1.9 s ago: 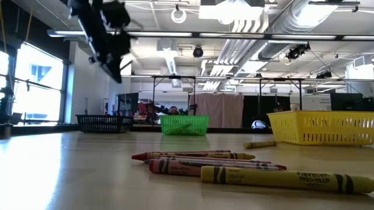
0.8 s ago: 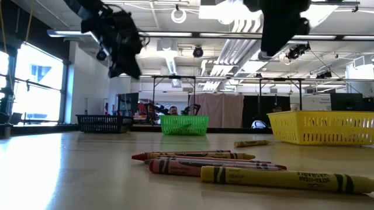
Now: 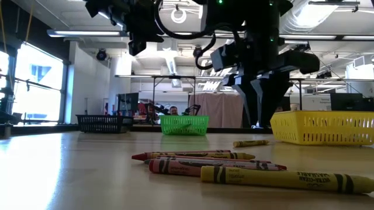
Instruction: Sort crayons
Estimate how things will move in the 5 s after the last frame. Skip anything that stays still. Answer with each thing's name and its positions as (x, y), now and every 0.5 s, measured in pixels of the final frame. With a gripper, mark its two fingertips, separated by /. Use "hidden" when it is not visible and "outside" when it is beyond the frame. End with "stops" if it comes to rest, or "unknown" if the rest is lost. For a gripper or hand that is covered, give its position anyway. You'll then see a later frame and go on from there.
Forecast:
yellow crayon: (252, 143) (252, 143) (257, 143) (239, 131) (210, 112) (191, 105) (186, 127) stops
robot's left gripper: (163, 41)/(163, 36) (164, 40)/(165, 35) (164, 42)/(165, 37) (165, 42)/(165, 37) (165, 42)/(165, 37) (164, 43)/(164, 38) (164, 44)/(164, 40) (164, 46)/(164, 42) (165, 47)/(165, 44) (164, 50)/(165, 48) (162, 53)/(163, 50)
robot's right gripper: (263, 125)/(255, 124) (250, 130)/(243, 130) (255, 147)/(248, 146) (248, 143)/(248, 143) (194, 102)/(194, 102) (187, 96)/(187, 96) (188, 100)/(191, 101) (253, 85)/(256, 87) outside outside outside

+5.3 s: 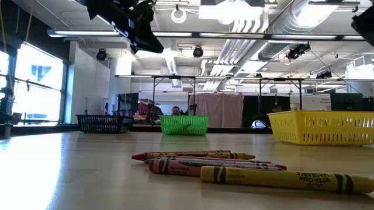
robot's left gripper: (162, 53)/(163, 50) (166, 46)/(168, 42) (183, 15)/(184, 9) (186, 8)/(187, 1) (186, 8)/(187, 1) (186, 8)/(187, 1) (185, 8)/(187, 2) (185, 8)/(186, 2) outside outside outside
robot's right gripper: outside outside outside outside outside outside outside (329, 50)/(328, 50) outside outside outside

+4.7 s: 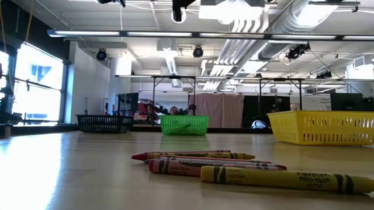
gray crayon: hidden hidden hidden hidden (185, 12) (119, 75) hidden hidden hidden hidden hidden
robot's left gripper: outside outside outside outside (199, 2)/(199, 2) (131, 73)/(132, 73) (113, 93)/(116, 94) (129, 94)/(134, 92) (158, 66)/(159, 61) (163, 57)/(164, 52) (164, 56)/(166, 49)
robot's right gripper: outside outside outside outside outside outside outside/(224, 1) (308, 28)/(313, 38) outside outside outside

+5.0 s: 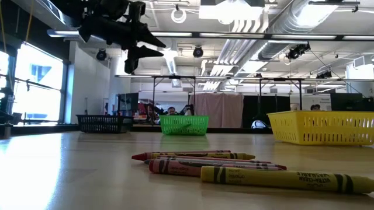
robot's left gripper: (164, 56)/(166, 49) (172, 34)/(173, 25) (174, 16)/(176, 6) (172, 10)/outside (172, 9)/outside (172, 10)/outside (172, 10)/outside (173, 16)/(176, 6) stops
robot's right gripper: outside outside outside outside outside outside outside outside outside (327, 71)/(327, 71) (370, 90)/(370, 90)

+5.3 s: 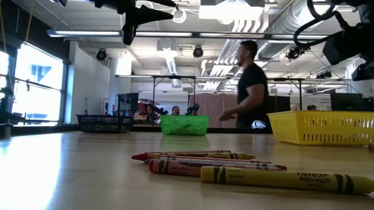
red crayon: hidden hidden (369, 154) (370, 157) (369, 158) (368, 156) (365, 133) (338, 75) (312, 97) (309, 108) hidden
robot's left gripper: (175, 15)/(177, 6) (175, 15)/(177, 6) (175, 16)/(177, 6) (176, 12)/(177, 2) (169, 25)/(170, 16) (163, 33)/(163, 26) (170, 34)/(170, 28) (177, 31)/(178, 25) (177, 21)/(179, 15) (176, 25)/(178, 18) (176, 24)/(178, 18)
robot's right gripper: outside outside outside outside outside outside outside (328, 65)/(328, 65) (317, 102)/(317, 102) (309, 107)/(307, 106) (325, 105)/(328, 106)

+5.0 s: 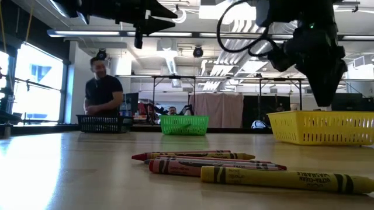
yellow crayon: hidden hidden hidden hidden hidden hidden hidden hidden (250, 47) (228, 60) (192, 81)
robot's left gripper: (176, 24)/(178, 18) (177, 33)/(178, 26) (174, 41)/(175, 35) (173, 42)/(175, 36) (173, 43)/(175, 36) (173, 42)/(175, 36) (173, 43)/(175, 36) (173, 43)/(175, 36) (173, 43)/(175, 36) (175, 29)/(176, 22) (170, 16)/(171, 8)
robot's right gripper: (325, 105)/(328, 106) (339, 42)/(340, 55) outside outside outside outside outside outside (309, 32)/(308, 33) (203, 55)/(203, 55) (176, 82)/(176, 82)

